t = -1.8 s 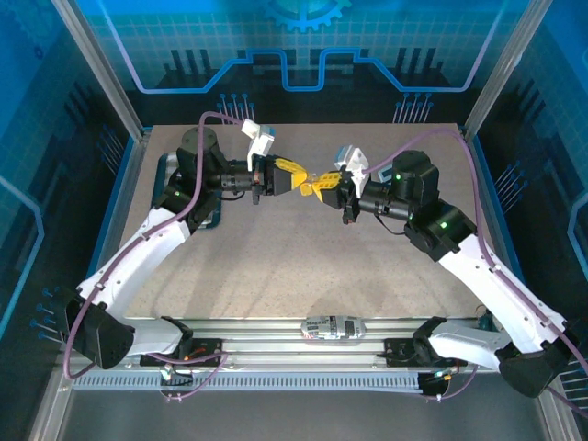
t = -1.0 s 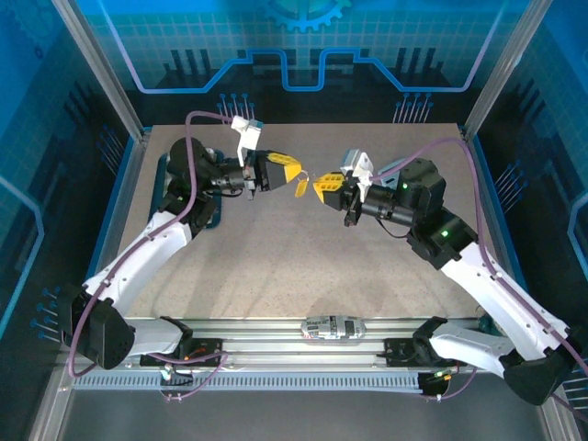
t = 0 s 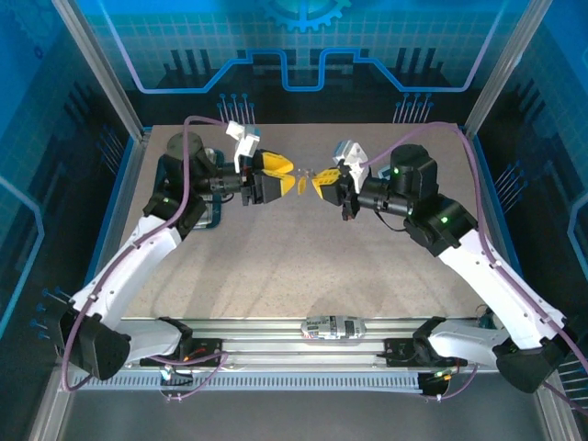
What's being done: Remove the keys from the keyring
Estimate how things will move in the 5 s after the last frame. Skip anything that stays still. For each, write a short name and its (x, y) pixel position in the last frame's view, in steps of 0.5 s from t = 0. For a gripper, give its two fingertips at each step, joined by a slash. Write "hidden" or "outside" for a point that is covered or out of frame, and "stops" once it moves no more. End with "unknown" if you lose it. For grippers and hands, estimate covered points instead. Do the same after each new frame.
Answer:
robot's left gripper: (292, 166)/(294, 179) (290, 165)/(297, 185) (297, 171)/(299, 182) (300, 177)/(301, 182) (300, 171)/(302, 185) (304, 174)/(305, 181) (305, 179)/(305, 179) (302, 178)/(302, 179) stops

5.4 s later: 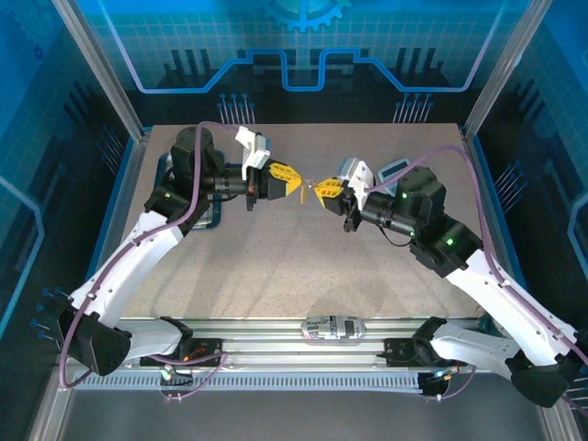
robot's left gripper: (300, 179)/(300, 180) (297, 176)/(297, 176) (296, 173)/(297, 189) (308, 177)/(309, 188) (308, 182)/(308, 182) (304, 174)/(304, 174) (303, 168)/(303, 168) (301, 166)/(302, 170) (282, 157)/(288, 170) (290, 160)/(294, 179) (299, 166)/(300, 187)

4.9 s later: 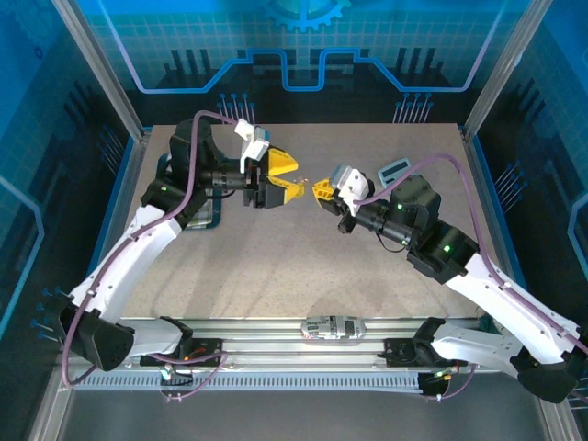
keyring with yellow tag: (300, 187) (297, 190) (300, 186) (296, 177) (294, 168) (294, 167) (295, 171) (297, 167) (304, 170) (300, 180) (296, 182)
small metal key: (313, 185) (315, 184) (317, 182) (309, 170) (305, 162) (305, 162) (306, 163) (307, 161) (313, 168) (308, 177) (306, 178)
robot's left gripper: (297, 166)/(299, 188) (301, 177)/(301, 181) (301, 174)/(301, 174) (299, 166)/(299, 166) (292, 152)/(292, 152) (293, 154)/(293, 154) (294, 156)/(294, 156) (293, 153)/(293, 159) (291, 154)/(296, 166) (293, 162)/(300, 178) (293, 167)/(297, 177)
robot's right gripper: (316, 188)/(316, 187) (316, 187)/(317, 186) (319, 184)/(320, 184) (319, 183)/(319, 182) (318, 187)/(320, 183) (309, 180)/(319, 166) (302, 165)/(308, 157) (304, 161)/(305, 160) (313, 167)/(313, 166) (309, 176)/(310, 175) (308, 178)/(308, 177)

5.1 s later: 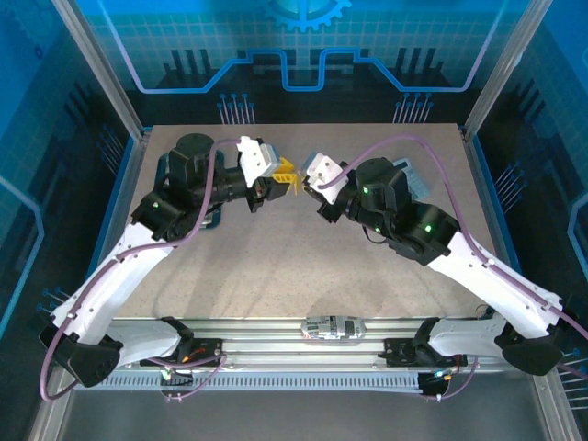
keyring with yellow tag: (296, 182) (298, 181) (300, 181) (297, 176) (292, 176) (286, 194) (280, 212) (276, 225) stops
small metal key: (305, 178) (307, 180) (308, 182) (306, 186) (305, 195) (317, 209) (328, 222) (337, 233) (347, 230) (354, 227) (354, 226)
robot's left gripper: (293, 168)/(296, 176) (297, 172)/(297, 172) (298, 167)/(298, 168) (296, 159)/(297, 160) (290, 153)/(290, 154) (280, 158)/(280, 158) (277, 201)/(277, 201) (273, 212)/(274, 212) (250, 196)/(272, 196) (230, 197)/(261, 195) (177, 206)/(212, 202)
robot's right gripper: (307, 179)/(307, 178) (308, 178)/(309, 178) (310, 176)/(311, 175) (305, 178)/(306, 178) (304, 182)/(305, 182) (324, 179)/(324, 178) (341, 206)/(341, 206) (335, 222)/(336, 222) (345, 222)/(346, 222) (359, 215)/(378, 217) (393, 195)/(428, 197)

